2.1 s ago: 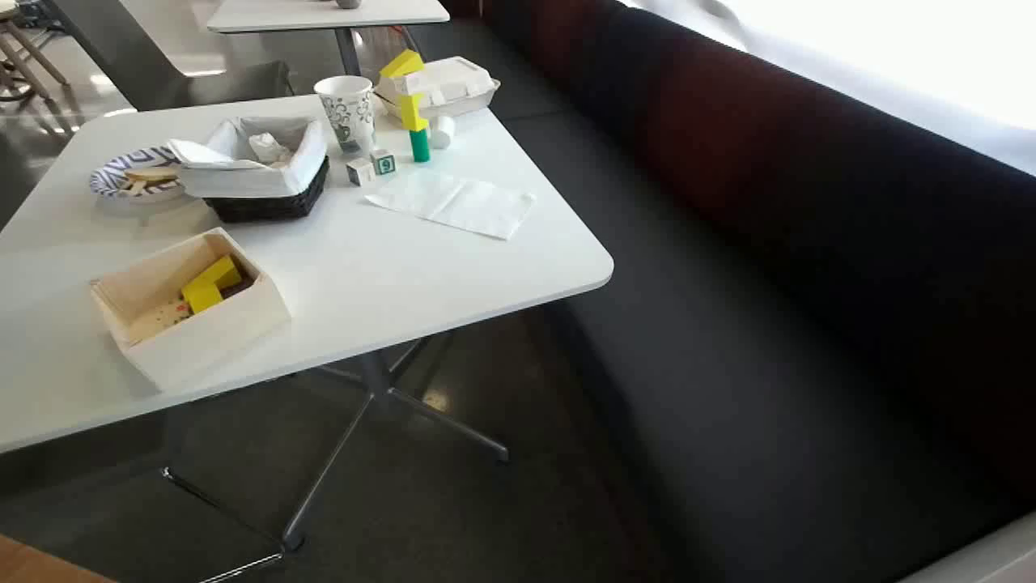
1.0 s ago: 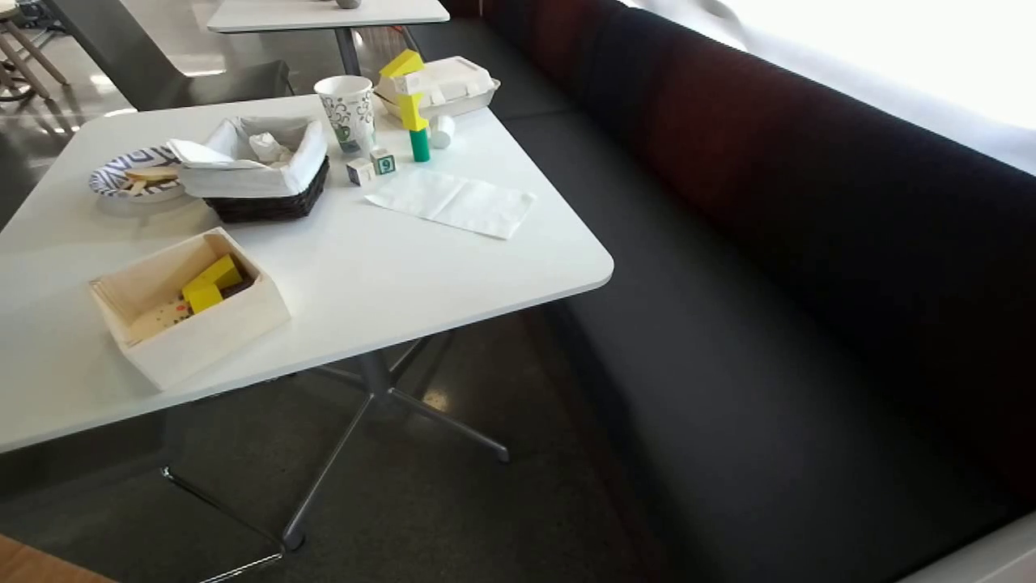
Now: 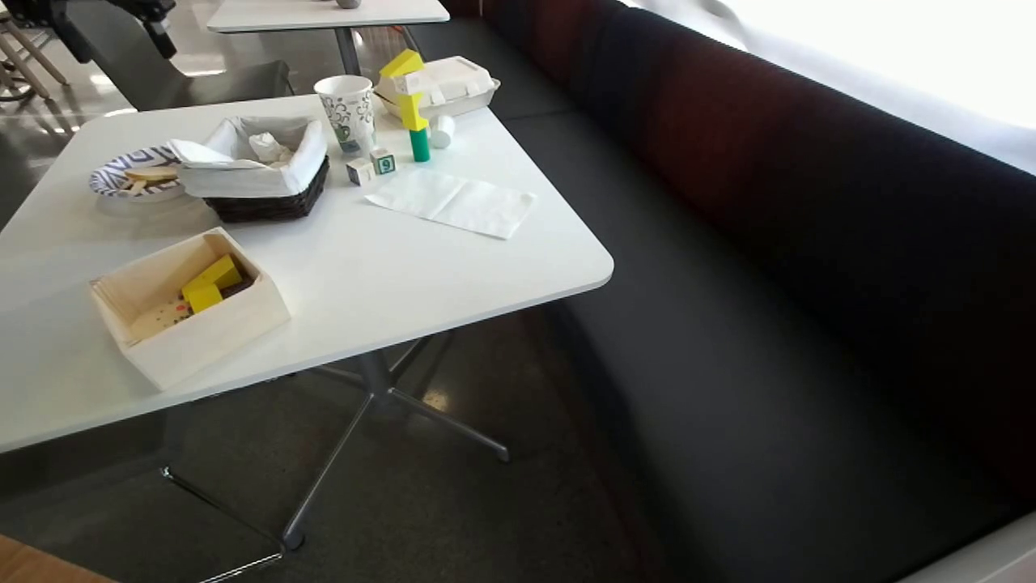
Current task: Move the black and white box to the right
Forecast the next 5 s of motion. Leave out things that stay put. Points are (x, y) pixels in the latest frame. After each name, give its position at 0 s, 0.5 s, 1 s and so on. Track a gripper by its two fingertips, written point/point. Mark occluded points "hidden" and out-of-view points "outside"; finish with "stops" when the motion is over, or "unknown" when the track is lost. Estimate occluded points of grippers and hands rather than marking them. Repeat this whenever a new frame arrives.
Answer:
black wicker basket with white liner: (254, 168) (254, 168) (254, 168) (254, 168) (254, 168) (254, 168) (252, 167) (224, 143) (204, 121) (223, 122) (271, 117)
black robot gripper: (83, 60)/(170, 55) (137, 83)/(214, 81) (163, 97)/(235, 92) (166, 109)/(238, 107) (192, 132)/(246, 130) (211, 139)/(234, 142) (217, 139)/(228, 142) (195, 113)/(203, 116) (181, 90)/(190, 94) (203, 88)/(210, 91) (256, 74)/(263, 77)

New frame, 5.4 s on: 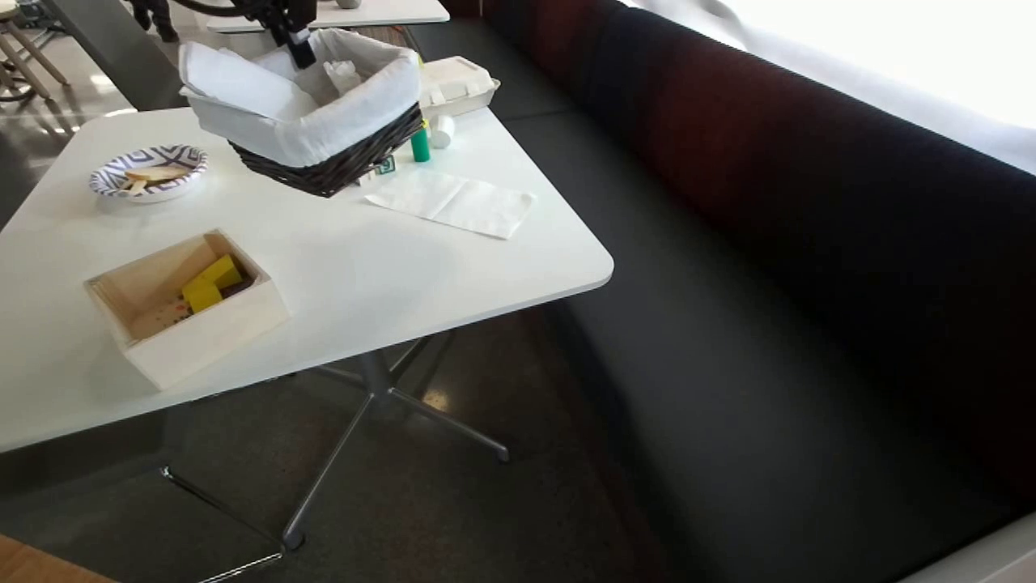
black wicker basket with white liner: (309, 113) (324, 94) (371, 107) (426, 127) (481, 147) (486, 149) (501, 164) (526, 187) (539, 207) (540, 217) (537, 226)
black robot gripper: (300, 63)/(306, 66) (318, 42)/(325, 45) (368, 53)/(375, 57) (426, 74)/(433, 78) (484, 94)/(490, 99) (489, 97)/(496, 102) (504, 113)/(510, 118) (527, 138)/(534, 143) (541, 158)/(547, 163) (541, 170)/(547, 175) (539, 179)/(545, 184)

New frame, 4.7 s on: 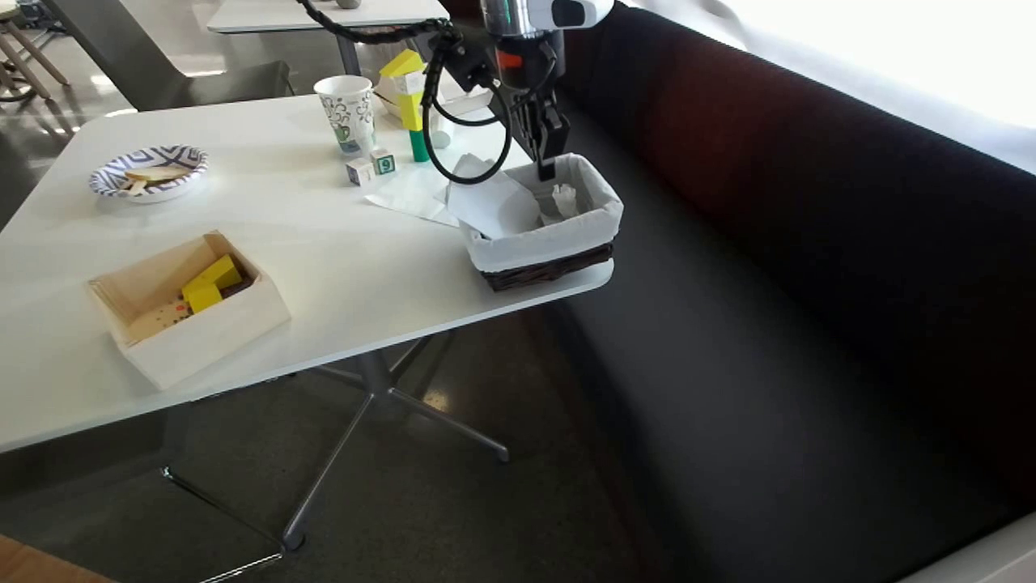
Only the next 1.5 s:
black robot gripper: (541, 175)/(547, 180) (536, 183)/(543, 187) (534, 183)/(542, 189) (510, 141)/(536, 157)

